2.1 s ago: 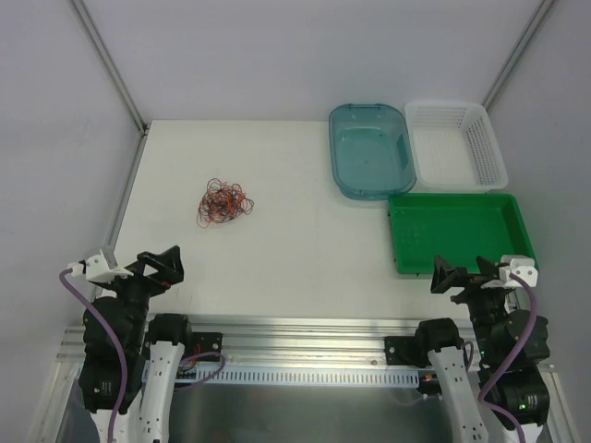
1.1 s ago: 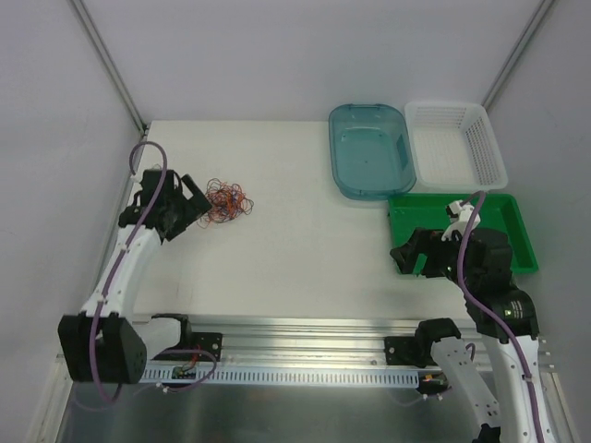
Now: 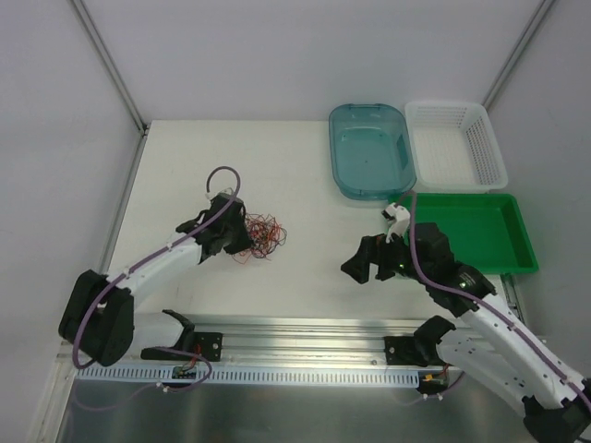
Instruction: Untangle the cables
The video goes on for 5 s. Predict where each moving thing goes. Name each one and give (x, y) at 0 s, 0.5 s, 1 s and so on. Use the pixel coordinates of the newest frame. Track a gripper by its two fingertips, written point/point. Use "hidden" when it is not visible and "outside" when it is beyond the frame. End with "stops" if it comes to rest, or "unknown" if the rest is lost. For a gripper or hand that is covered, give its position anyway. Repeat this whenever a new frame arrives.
tangle of red and black cables: (260, 237) (254, 253) (252, 256) (258, 253) (253, 251) (251, 251) (259, 256) (266, 259) (299, 250) (301, 265) (305, 265)
thin black cable: (260, 237) (255, 253) (253, 257) (260, 254) (255, 251) (252, 251) (260, 255) (266, 259) (296, 251) (302, 266) (306, 268)
robot's left gripper: (252, 244)/(253, 243) (247, 262)/(248, 261) (249, 266)/(250, 266) (246, 270)/(247, 269) (237, 266)/(239, 265) (244, 257)/(245, 256) (249, 262)/(251, 262) (241, 267)/(258, 259) (244, 256)/(263, 247) (256, 257)/(274, 253) (268, 269)/(285, 264)
robot's right gripper: (342, 267)/(365, 259) (299, 259)/(316, 255) (267, 256)/(278, 252) (283, 259)/(283, 259) (347, 230)/(347, 230) (314, 245)/(334, 238) (265, 256)/(284, 253) (280, 254)/(280, 254) (312, 225)/(312, 225) (310, 234)/(310, 234) (309, 229)/(309, 229)

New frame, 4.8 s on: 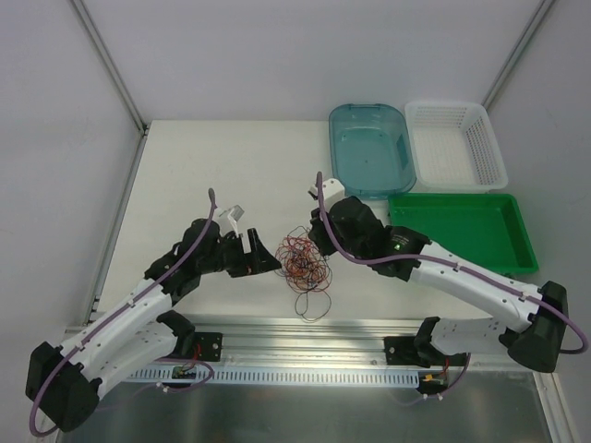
tangle of red and black cables: (304, 265) (306, 266) (297, 255) (262, 232) (233, 225) (231, 234) (230, 241) (230, 241) (230, 241) (230, 242) (234, 246)
thin black cable: (305, 268) (307, 268) (298, 258) (261, 236) (232, 227) (230, 237) (229, 244) (229, 244) (229, 244) (229, 244) (232, 248)
robot's left gripper: (262, 266)/(280, 263) (286, 272)/(302, 267) (279, 262)/(279, 262) (226, 244)/(227, 243) (171, 230)/(172, 229) (182, 229)/(183, 229) (199, 238)/(200, 238) (200, 239)/(201, 238) (201, 239)/(202, 238) (199, 240)/(200, 239) (180, 247)/(181, 246)
robot's right gripper: (310, 234)/(310, 234) (306, 232)/(306, 232) (333, 215)/(333, 215) (388, 199)/(388, 199) (422, 203)/(422, 203) (350, 240)/(359, 236) (284, 252)/(302, 240) (275, 230)/(286, 227) (270, 238)/(279, 236) (276, 239)/(276, 239) (312, 201)/(312, 201)

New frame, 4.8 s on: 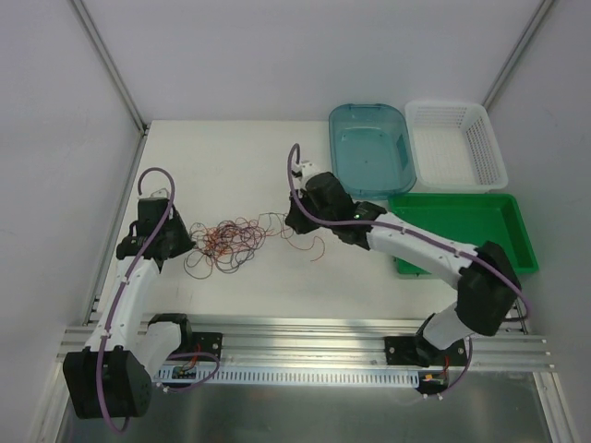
tangle of red and black cables: (230, 243) (238, 249) (240, 251) (239, 251) (239, 251) (239, 251) (240, 250) (237, 248) (230, 248) (225, 246) (231, 238)
thin black cable: (229, 245) (236, 252) (238, 254) (236, 253) (236, 253) (236, 253) (236, 253) (233, 252) (225, 250) (220, 247) (227, 239)
robot's left gripper: (190, 243)/(191, 243) (176, 249)/(177, 248) (181, 248)/(182, 248) (187, 246)/(188, 246) (189, 246)/(190, 246) (190, 246)/(191, 245) (186, 246)/(187, 245) (177, 247)/(178, 247) (166, 252)/(167, 251) (150, 242)/(151, 241) (186, 226)/(186, 225)
robot's right gripper: (287, 221)/(287, 221) (343, 191)/(343, 191) (316, 245)/(320, 244) (296, 248)/(311, 240) (306, 228)/(317, 225) (298, 242)/(306, 239) (310, 220)/(310, 220) (371, 154)/(371, 154) (411, 139)/(411, 139) (437, 141)/(437, 141) (357, 248)/(363, 246)

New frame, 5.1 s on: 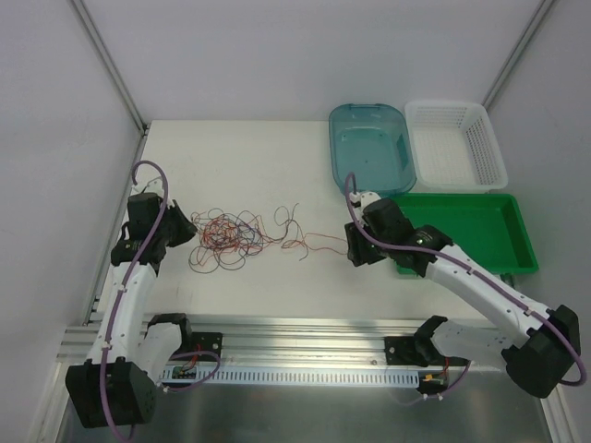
tangle of red and black cables: (233, 238) (233, 238) (233, 238) (237, 238) (239, 239) (253, 243) (260, 246) (260, 246) (264, 242) (267, 242) (261, 251)
thin black cable: (228, 240) (228, 240) (228, 240) (232, 240) (234, 241) (247, 244) (254, 247) (254, 247) (254, 246) (252, 246) (244, 252)
robot's left gripper: (193, 227)/(194, 227) (196, 231)/(196, 230) (203, 243)/(204, 243) (213, 248)/(214, 247) (215, 247)/(215, 247) (226, 250)/(227, 250) (228, 251)/(229, 251) (228, 251)/(228, 251) (218, 257)/(219, 257) (209, 258)/(210, 258) (177, 248)/(178, 247)
robot's right gripper: (349, 256)/(362, 251) (276, 216)/(288, 204) (253, 217)/(262, 206) (246, 210)/(250, 205) (261, 225)/(261, 225) (293, 221)/(293, 221) (285, 230)/(295, 224) (275, 230)/(279, 227) (285, 204)/(285, 204) (339, 142)/(339, 142) (357, 145)/(357, 145)

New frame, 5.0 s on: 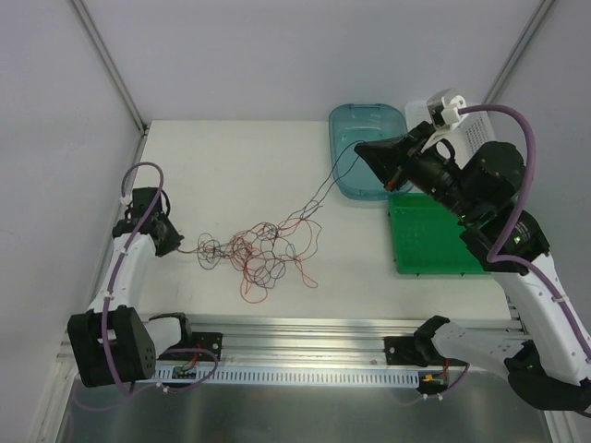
thin black cable: (243, 252) (241, 248) (244, 247) (252, 252) (258, 251) (258, 251) (249, 252) (244, 250) (242, 246) (239, 230) (241, 239)
robot's left gripper: (174, 247)/(175, 246) (152, 228)/(152, 227) (205, 216)/(228, 210) (264, 237)/(287, 243) (290, 254)/(306, 261) (290, 264)/(291, 265) (233, 252)/(233, 252) (212, 224)/(213, 224) (197, 213)/(198, 213) (199, 137)/(200, 137) (234, 140)/(234, 140)
robot's right gripper: (358, 144)/(358, 144) (389, 136)/(389, 136) (324, 195)/(324, 195) (321, 172)/(321, 172) (321, 176)/(321, 176) (326, 172)/(326, 172) (385, 154)/(385, 154) (392, 166)/(392, 166) (410, 170)/(410, 170) (336, 249)/(345, 247) (288, 235)/(302, 220)

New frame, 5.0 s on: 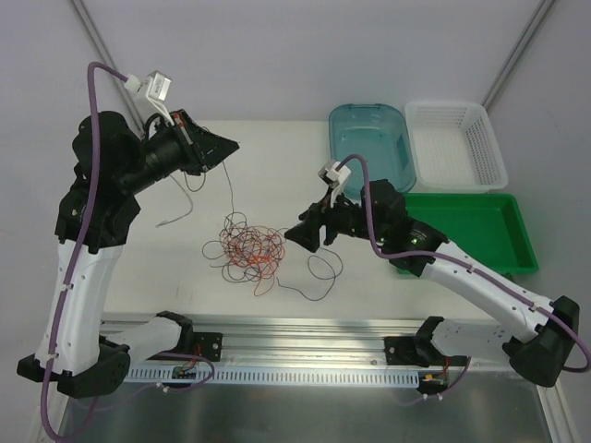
tangle of red and black cables: (252, 252) (252, 252) (252, 252) (259, 249) (308, 247) (308, 249) (304, 248) (280, 243) (238, 240) (216, 242) (211, 242)
thin black cable: (241, 240) (243, 240) (245, 239) (254, 230) (296, 224) (297, 226) (299, 220) (307, 205) (331, 210) (378, 220) (371, 211)
robot's left gripper: (238, 142)/(238, 142) (257, 158)/(258, 158) (260, 163)/(260, 163) (228, 190)/(253, 187) (238, 225)/(262, 224) (271, 225)/(288, 228) (281, 227)/(282, 227) (197, 197)/(198, 197) (162, 147)/(164, 146) (154, 179)/(156, 178) (198, 218)/(205, 216)
robot's right gripper: (285, 233)/(299, 218) (247, 230)/(258, 213) (230, 218)/(234, 213) (266, 183)/(266, 183) (288, 174)/(288, 174) (285, 184)/(285, 184) (294, 189)/(294, 189) (382, 178)/(382, 178) (350, 217)/(350, 217) (373, 201)/(373, 201) (381, 165)/(381, 165)

